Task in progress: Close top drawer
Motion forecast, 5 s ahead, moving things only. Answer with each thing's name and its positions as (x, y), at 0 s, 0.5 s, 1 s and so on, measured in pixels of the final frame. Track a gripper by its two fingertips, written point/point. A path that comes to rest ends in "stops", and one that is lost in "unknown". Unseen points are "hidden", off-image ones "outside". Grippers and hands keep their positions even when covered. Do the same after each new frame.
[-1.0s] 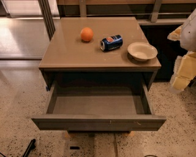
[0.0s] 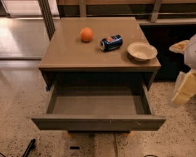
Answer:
gray top drawer: (99, 107) (99, 107) (99, 107) (99, 107) (99, 107) (99, 107) (99, 107) (99, 106) (99, 104) (99, 100) (99, 98)
robot gripper: (170, 49)/(171, 105) (167, 69)/(165, 109) (164, 90)/(159, 113) (161, 98)/(160, 104) (162, 100)/(161, 104) (155, 109)/(154, 113) (148, 118)/(148, 121) (141, 124)/(141, 126) (136, 125)/(136, 127) (132, 120)/(132, 122) (126, 112)/(126, 114)

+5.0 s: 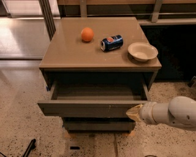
gray top drawer: (99, 98) (99, 94) (99, 93) (99, 91) (99, 89) (99, 87) stops
robot gripper: (126, 112)/(126, 114) (125, 110)/(125, 112) (125, 107)/(125, 109) (126, 101)/(126, 103) (128, 95)/(128, 97) (130, 89)/(130, 91) (131, 87)/(131, 89) (132, 92)/(132, 93) (134, 102)/(134, 104) stops

